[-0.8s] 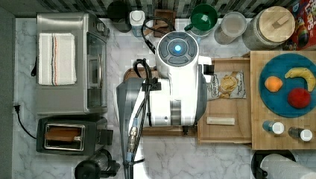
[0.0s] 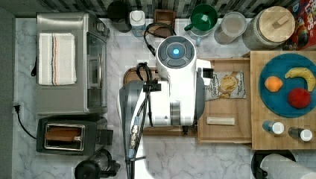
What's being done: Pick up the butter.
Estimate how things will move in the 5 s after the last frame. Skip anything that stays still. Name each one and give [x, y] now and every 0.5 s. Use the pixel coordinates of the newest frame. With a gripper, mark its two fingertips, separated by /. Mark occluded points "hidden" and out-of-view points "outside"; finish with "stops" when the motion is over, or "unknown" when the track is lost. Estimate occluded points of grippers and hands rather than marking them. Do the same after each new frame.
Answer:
gripper: [180, 86]/[177, 82] [184, 95]/[181, 92] [198, 103]/[195, 99] [221, 106]/[218, 102] [242, 105]/[237, 93] [246, 118]/[240, 95] [237, 124]/[235, 102] [228, 126]/[225, 106] [226, 127]/[223, 109] [226, 121]/[225, 114] [226, 120]/[225, 117]

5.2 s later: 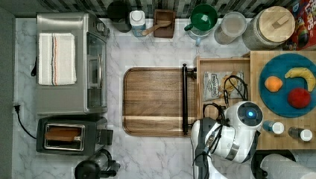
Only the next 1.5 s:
gripper: [224, 125]/[223, 121] [224, 127]/[223, 123] [234, 125]/[233, 121] [241, 103]/[240, 98]

